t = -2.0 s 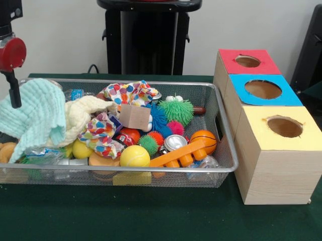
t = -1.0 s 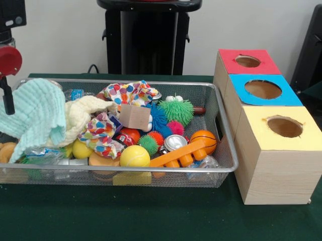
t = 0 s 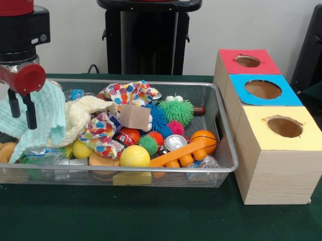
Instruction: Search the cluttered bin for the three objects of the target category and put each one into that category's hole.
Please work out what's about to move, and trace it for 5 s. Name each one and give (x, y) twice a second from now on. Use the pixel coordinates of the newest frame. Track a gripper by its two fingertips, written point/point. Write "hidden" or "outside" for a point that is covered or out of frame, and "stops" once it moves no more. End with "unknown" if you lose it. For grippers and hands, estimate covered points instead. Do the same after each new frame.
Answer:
gripper: (27, 127)/(14, 119) (29, 135)/(17, 127) (23, 137)/(12, 129) (14, 135)/(4, 127) (18, 141)/(8, 132) (20, 154)/(10, 145) (19, 158)/(9, 149) (19, 158)/(9, 149) (1, 152)/outside outside outside

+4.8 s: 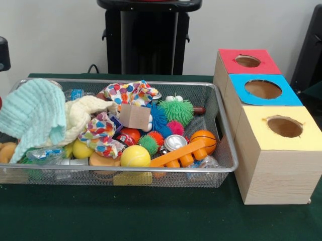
gripper: outside outside (5, 151)/outside (9, 160)/(0, 151) (16, 164)/(7, 155) (14, 165)/(5, 156) (14, 165)/(5, 156) (9, 161)/(8, 160) stops

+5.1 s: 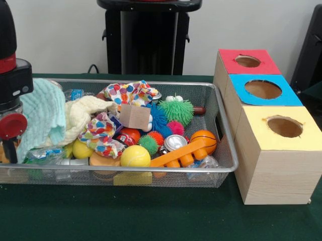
gripper: (8, 161)/(7, 160) (12, 164)/(3, 155) (11, 162)/(1, 153) (1, 156)/outside outside outside (5, 146)/outside (1, 147)/outside outside outside (8, 150)/outside

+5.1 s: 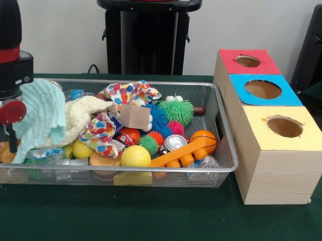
tan toy animal: (10, 154) (10, 154) (10, 154) (10, 154) (10, 154) (10, 155) (10, 156) (10, 155) (17, 134) (8, 106) hidden
gripper: (9, 150)/outside (7, 152)/outside (8, 155)/outside (7, 155)/outside (8, 156)/outside (2, 154)/(2, 154) (5, 156)/(5, 156) (4, 152)/(4, 152) (10, 128)/(10, 128) outside outside

